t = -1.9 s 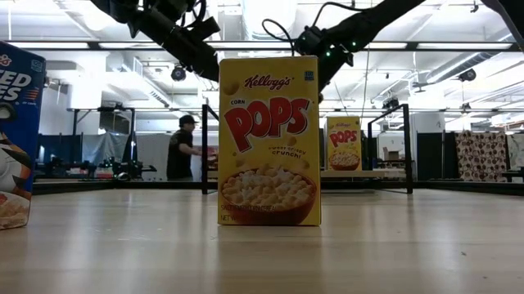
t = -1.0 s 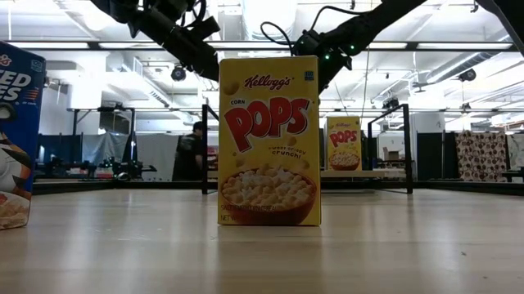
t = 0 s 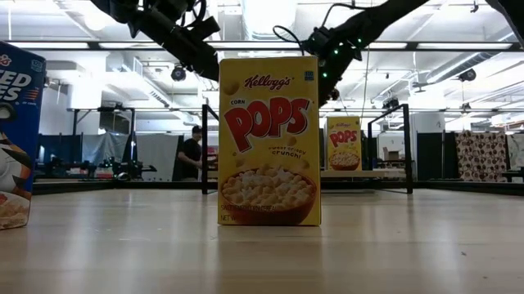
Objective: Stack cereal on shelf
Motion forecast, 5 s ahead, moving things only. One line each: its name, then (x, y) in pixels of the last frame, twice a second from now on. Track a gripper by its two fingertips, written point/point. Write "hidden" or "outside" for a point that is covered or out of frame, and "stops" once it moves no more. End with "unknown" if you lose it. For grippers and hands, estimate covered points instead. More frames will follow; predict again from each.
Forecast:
robot's right gripper: (301, 115)/(301, 115) (302, 125)/(302, 125) (303, 126)/(303, 126) (305, 123)/(305, 123) (303, 117)/(303, 117) (301, 118)/(301, 118) (301, 122)/(302, 122) (302, 121)/(302, 121) (303, 121)/(303, 121) (305, 102)/(305, 102) (311, 87)/(311, 87)

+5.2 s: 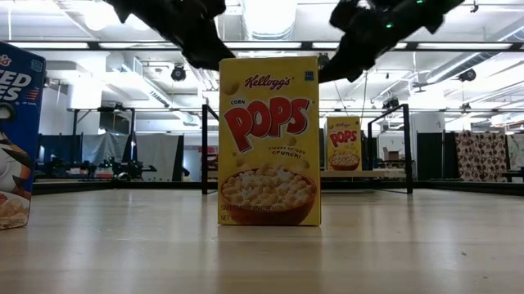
yellow Corn Pops box: (269, 141) (269, 141) (269, 141) (269, 141) (269, 142) (279, 133) (302, 109) (319, 109) (333, 124) (346, 140) (348, 140)
robot's left gripper: (241, 73)/(240, 68) (238, 33)/(234, 19) outside outside outside outside outside outside outside (245, 28)/(249, 30) (244, 32)/(247, 35)
robot's right gripper: (316, 80)/(316, 80) (345, 40)/(345, 40) (353, 2)/(353, 3) (315, 4)/(300, 36) (288, 54)/(281, 76) (290, 81)/(287, 91) (296, 63)/(289, 75) (336, 31)/(328, 39) (350, 85)/(349, 86) (350, 115)/(349, 115) (351, 118)/(350, 117)

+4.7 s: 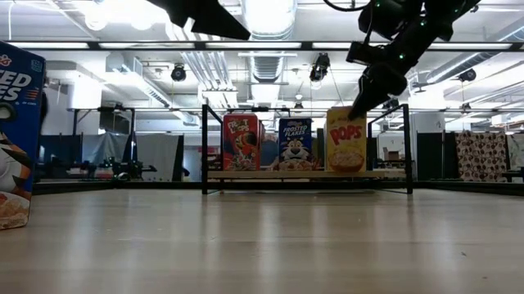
robot's left gripper: (244, 31)/(247, 33) (246, 30)/(249, 34) (252, 41)/(255, 44) (259, 49)/(263, 52) (258, 53)/(261, 55) (257, 54)/(261, 56) (257, 55)/(260, 58) (255, 59)/(258, 62) (255, 60)/(257, 64) (258, 57)/(260, 59) (280, 57)/(285, 57)
robot's right gripper: (350, 119)/(349, 118) (349, 116)/(348, 114) (349, 108)/(348, 107) (350, 69)/(348, 77) (370, 122)/(371, 122) (367, 124)/(367, 124) (373, 127)/(373, 127) (372, 127)/(372, 127) (368, 131)/(368, 131) (365, 114)/(365, 114) (362, 122)/(362, 122)

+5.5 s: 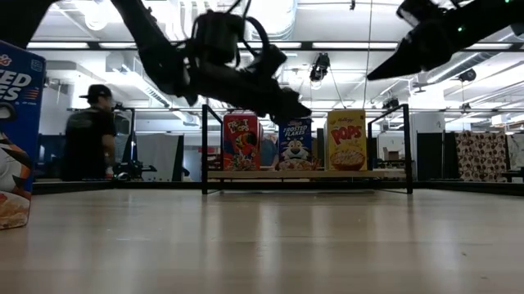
robot's left gripper: (305, 106)/(310, 109) (323, 127)/(323, 127) (327, 136)/(327, 136) (331, 138)/(331, 138) (323, 134)/(323, 134) (302, 58)/(302, 58) (248, 15)/(248, 15) (232, 20)/(232, 20) stops
robot's right gripper: (367, 80)/(367, 80) (378, 49)/(378, 49) (382, 46)/(382, 46) (382, 47)/(382, 47) (381, 48)/(381, 48) (367, 49)/(367, 49) (351, 63)/(351, 63) (358, 102)/(358, 102) (358, 112)/(358, 112) (353, 123)/(353, 123) (353, 122)/(353, 122)

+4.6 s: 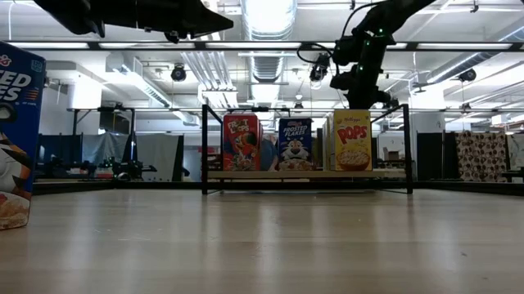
robot's left gripper: (231, 24)/(231, 24) (231, 24)/(231, 24) (231, 24)/(231, 24) (231, 24)/(231, 24) (231, 25)/(231, 25) (231, 25)/(231, 25) (231, 25)/(231, 25) (231, 25)/(231, 25) (231, 25)/(231, 25) (232, 20)/(232, 20) outside
robot's right gripper: (352, 122)/(352, 122) (354, 122)/(354, 122) (353, 122)/(353, 122) (327, 109)/(327, 109) (316, 117)/(316, 117) (316, 119)/(316, 119) (319, 120)/(319, 120) (319, 120)/(319, 120) (320, 120)/(320, 120) (321, 83)/(321, 83) (345, 69)/(345, 69)

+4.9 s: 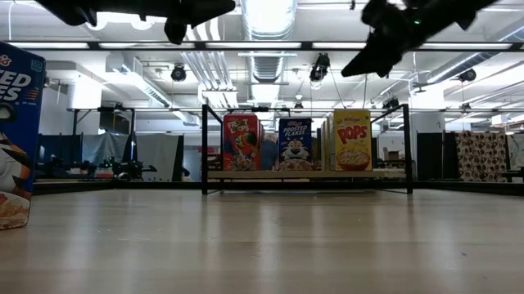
blue Frosted Flakes box: (7, 136) (7, 136) (7, 136) (7, 136) (6, 136) (3, 136) (1, 135) (1, 135) (1, 132) (2, 124) (3, 116)
robot's left gripper: (233, 5)/(233, 5) (257, 7)/(257, 7) (160, 75)/(160, 75) (48, 36)/(66, 17) outside outside outside outside outside outside outside
robot's right gripper: (341, 74)/(341, 74) (362, 37)/(362, 37) (369, 26)/(369, 26) stops

